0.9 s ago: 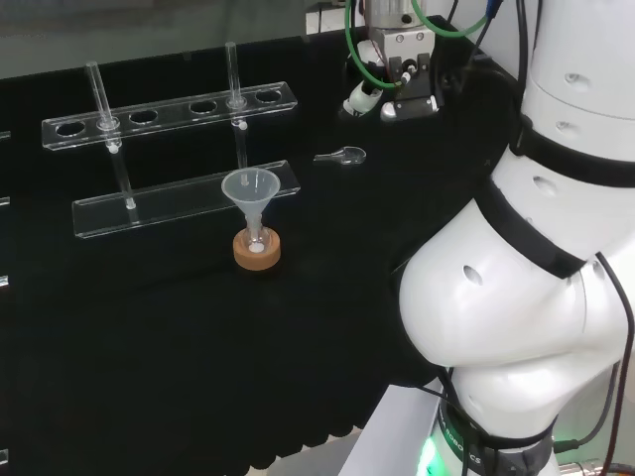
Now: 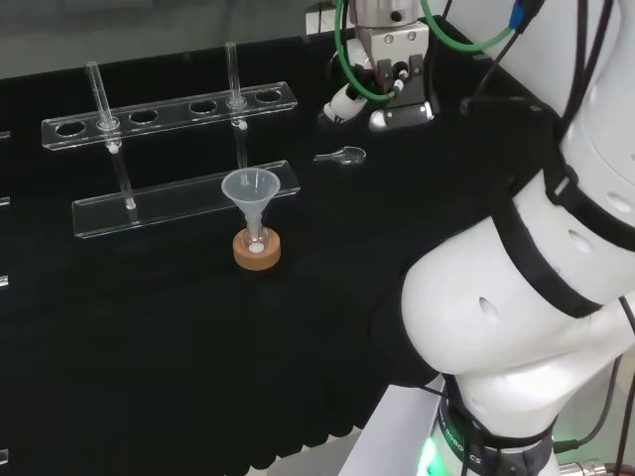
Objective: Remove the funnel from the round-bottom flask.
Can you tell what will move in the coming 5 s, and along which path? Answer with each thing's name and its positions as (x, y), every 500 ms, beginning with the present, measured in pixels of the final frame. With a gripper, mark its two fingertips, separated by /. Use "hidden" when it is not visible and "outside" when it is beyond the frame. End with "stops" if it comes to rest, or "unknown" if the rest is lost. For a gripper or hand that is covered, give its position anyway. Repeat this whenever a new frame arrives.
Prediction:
robot gripper: (321, 122)/(330, 72) (293, 148)/(299, 94) (265, 174)/(268, 115) (246, 194)/(240, 132) (238, 204)/(228, 143) (237, 206)/(226, 147) (242, 211)/(231, 155) (245, 216)/(233, 164) (244, 220)/(235, 176) (243, 221)/(239, 190) (241, 209)/(237, 178)

